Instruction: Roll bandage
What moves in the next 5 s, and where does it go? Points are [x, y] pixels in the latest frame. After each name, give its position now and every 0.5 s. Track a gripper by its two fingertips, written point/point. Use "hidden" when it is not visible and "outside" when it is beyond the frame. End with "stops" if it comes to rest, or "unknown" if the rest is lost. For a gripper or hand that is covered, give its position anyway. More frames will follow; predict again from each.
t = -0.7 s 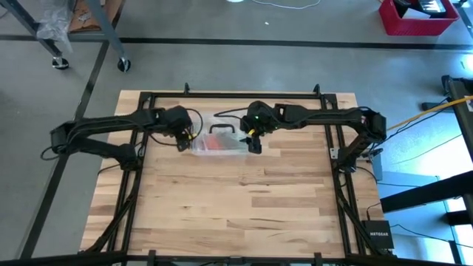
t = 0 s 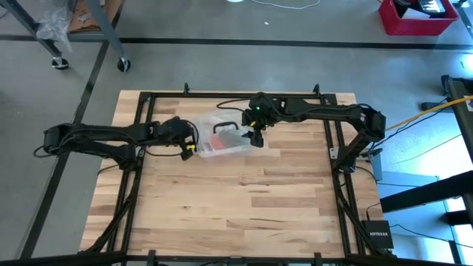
clear plastic box with black handle: [225, 135] [225, 136] [226, 136] [228, 138] [231, 147] [234, 153] [237, 152] [241, 145] [238, 127] [236, 114] [237, 106]
robot's left gripper: [195, 134]/[198, 142] [191, 131]/[194, 139] [190, 132]/[194, 140] [192, 130]/[195, 139] [199, 128]/[203, 137] [201, 130]/[204, 139] [197, 130]/[200, 139] [208, 142]/[209, 152] [216, 135]/[217, 145] [212, 121]/[216, 130] [207, 107]/[211, 115]
robot's right gripper: [242, 139]/[242, 128] [236, 138]/[236, 127] [211, 140]/[211, 129] [212, 145]/[212, 134] [211, 148]/[211, 137] [211, 148]/[211, 137] [229, 152]/[228, 140] [246, 171]/[244, 159] [257, 146]/[256, 135] [253, 124]/[254, 113] [253, 107]/[255, 97]

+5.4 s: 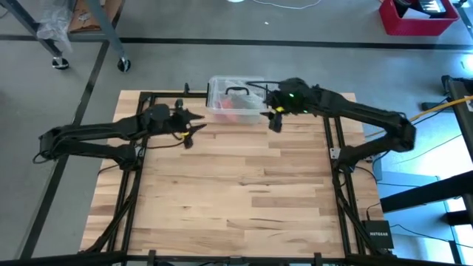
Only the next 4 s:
robot's left gripper: [205, 117]/[207, 124] [203, 135]/[203, 136] [200, 138]/[200, 138] [190, 137]/[190, 137] [181, 133]/[181, 133] stops
robot's right gripper: [260, 112]/[263, 102] [273, 133]/[273, 132] [287, 140]/[287, 139] [292, 141]/[292, 141] stops

